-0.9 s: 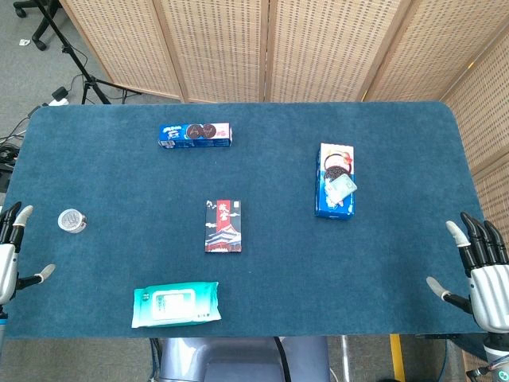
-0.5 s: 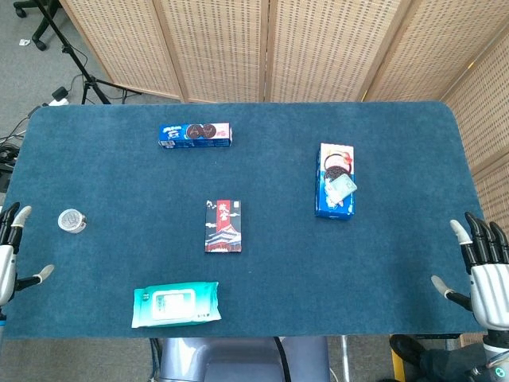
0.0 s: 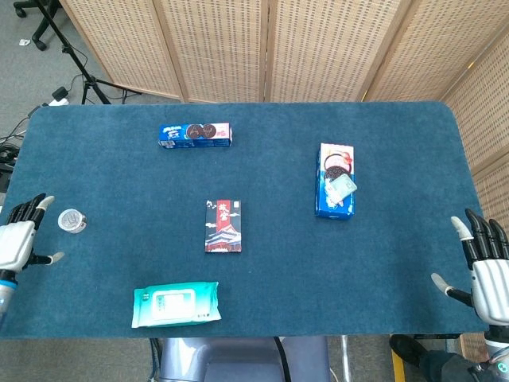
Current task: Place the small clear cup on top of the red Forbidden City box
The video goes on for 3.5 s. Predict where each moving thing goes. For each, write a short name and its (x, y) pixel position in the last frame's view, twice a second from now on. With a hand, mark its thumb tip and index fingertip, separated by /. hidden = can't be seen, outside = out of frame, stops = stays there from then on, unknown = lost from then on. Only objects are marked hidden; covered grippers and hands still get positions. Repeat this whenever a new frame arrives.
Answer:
small clear cup: (72, 221) (72, 221) (75, 219) (85, 208) (155, 203) (220, 222) (228, 224) (226, 222)
left robot hand: (62, 255)/(52, 198) (64, 238)/(57, 187) (77, 233)/(79, 206) (90, 221)/(90, 196) (155, 218)/(164, 191) (218, 235)/(230, 210) (227, 238)/(240, 206) (227, 240)/(243, 195)
right robot hand: (433, 275)/(453, 218) (433, 274)/(453, 216) (432, 273)/(452, 216) (435, 274)/(455, 216) (442, 270)/(467, 212) (448, 267)/(476, 208) stops

